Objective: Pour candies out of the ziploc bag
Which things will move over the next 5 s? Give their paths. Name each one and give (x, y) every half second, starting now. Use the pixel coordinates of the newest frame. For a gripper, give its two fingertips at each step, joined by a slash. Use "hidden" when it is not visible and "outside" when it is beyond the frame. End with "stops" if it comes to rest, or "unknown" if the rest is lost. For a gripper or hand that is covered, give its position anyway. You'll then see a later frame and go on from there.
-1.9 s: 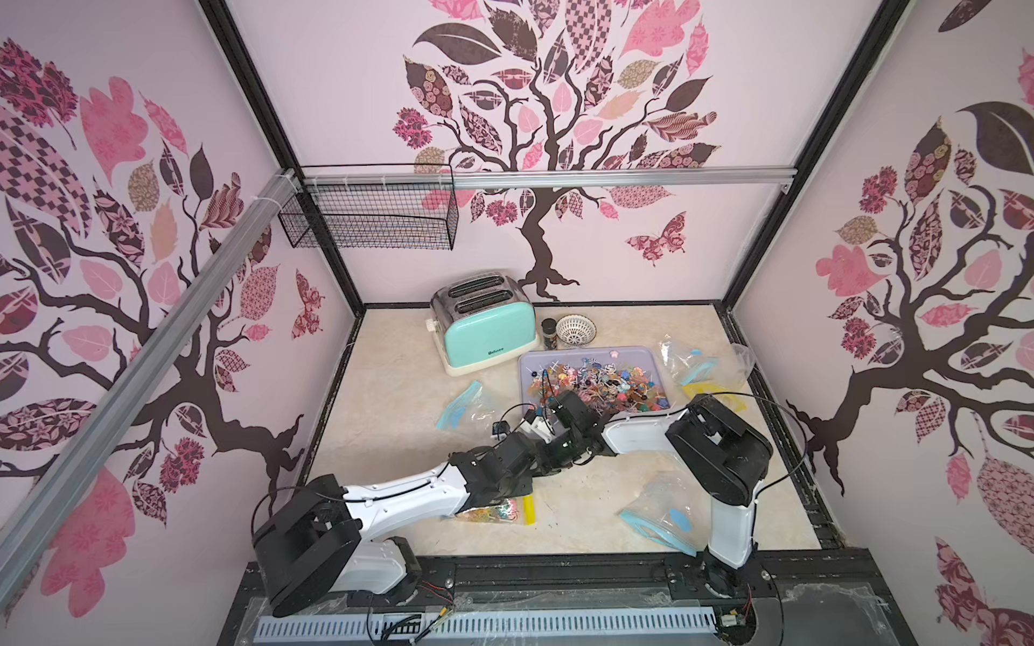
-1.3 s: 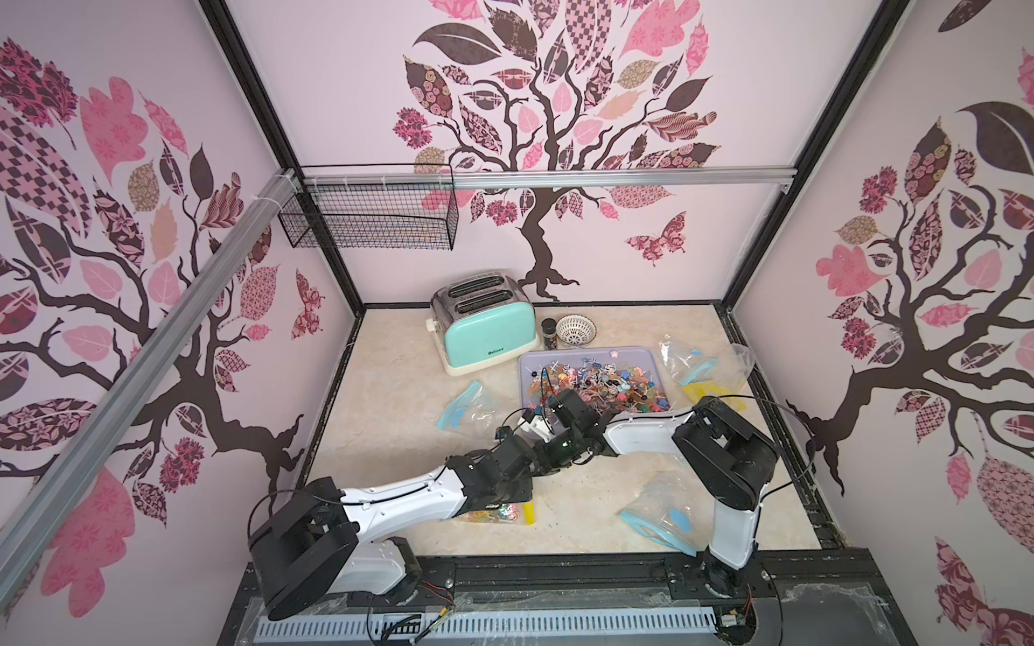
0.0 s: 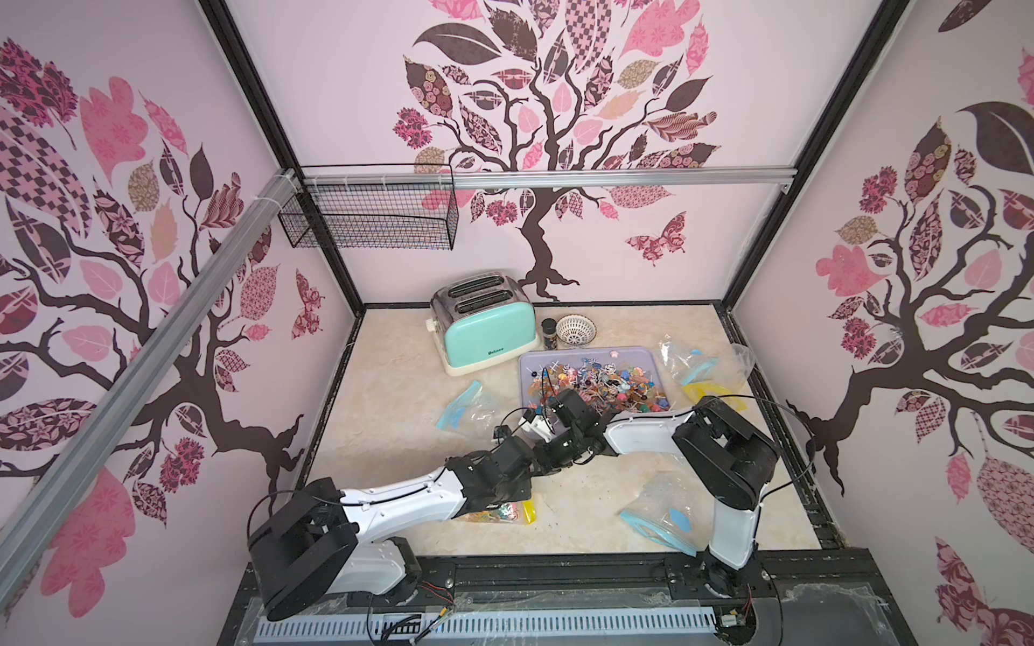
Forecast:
clear ziploc candy bag with yellow zip: (493, 502) (490, 498) (490, 494) (492, 486) (496, 482) (501, 481) (501, 481) (502, 481) (502, 481) (502, 477) (519, 447)
robot's left gripper: (521, 484)/(522, 483) (515, 480)/(515, 480) (516, 467)/(517, 467) (514, 458)/(514, 458) (526, 461)/(526, 461) (525, 467)/(537, 466) (455, 466)/(495, 451) (448, 498)/(481, 476) (456, 487)/(475, 474) (463, 481)/(463, 480) (476, 463)/(477, 463)
robot's right gripper: (521, 473)/(521, 473) (527, 472)/(527, 472) (526, 467)/(526, 467) (533, 461)/(533, 461) (533, 439)/(552, 439) (515, 448)/(531, 457) (525, 467)/(526, 467) (526, 468)/(526, 468) (526, 468)/(526, 468) (526, 467)/(526, 467) (528, 418)/(528, 418)

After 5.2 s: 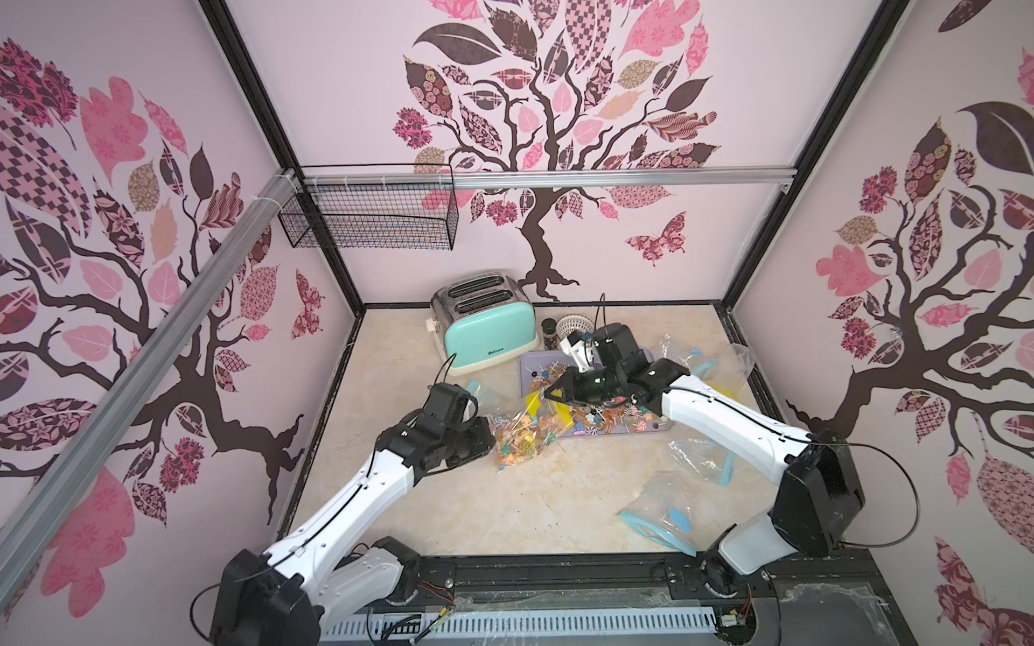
clear ziploc candy bag with yellow zip: (530, 428) (582, 375) (601, 373) (603, 375) (600, 375) (580, 367) (572, 366) (566, 364) (530, 386) (499, 412) (490, 436)
robot's left gripper: (493, 442)/(494, 442) (550, 374)/(551, 374) (572, 361)/(573, 361) (591, 345)/(592, 345) (581, 352)/(581, 352) (568, 338)/(568, 338) (559, 340)/(560, 340) (557, 330)/(558, 330) (503, 326)/(503, 326) (485, 412)/(485, 412) (436, 460)/(474, 442)
robot's right gripper: (546, 392)/(546, 392) (608, 337)/(609, 337) (628, 339)/(629, 339) (627, 350)/(632, 353) (625, 351)/(632, 355) (625, 349)/(632, 354) (624, 351)/(633, 357) (623, 353)/(633, 359) (625, 349)/(636, 355) (620, 367)/(632, 372) (608, 385)/(633, 392)

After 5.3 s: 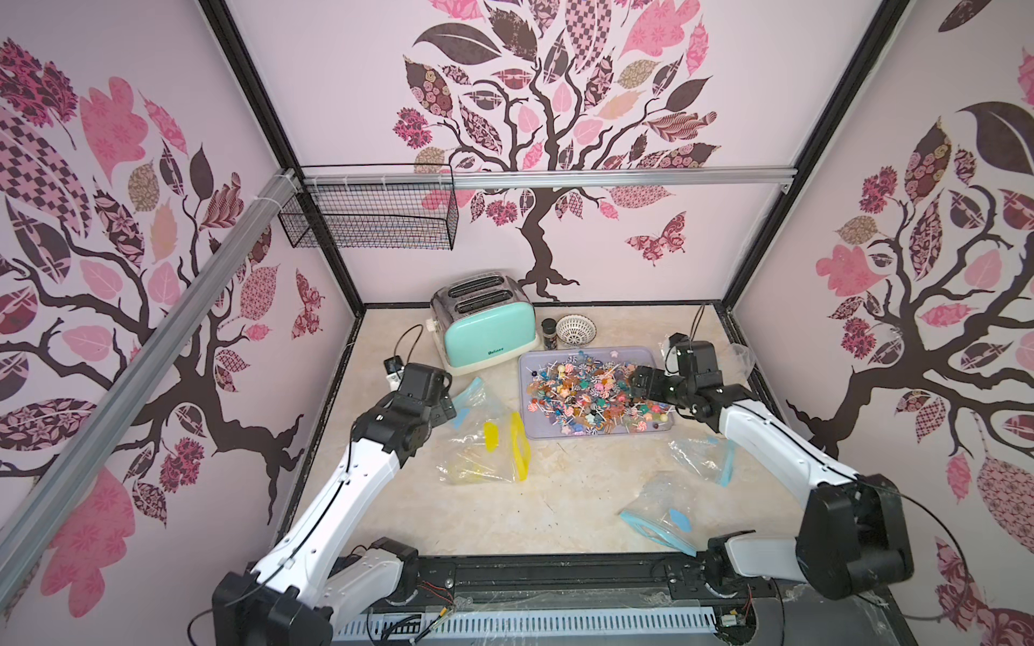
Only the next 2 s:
robot's left gripper: (396, 416)/(438, 399) (361, 418)/(398, 398) (390, 393)/(427, 385) stops
robot's right gripper: (631, 377)/(667, 383) (667, 381)/(707, 385) (664, 391)/(703, 395) (662, 382)/(700, 384) (661, 382)/(699, 384)

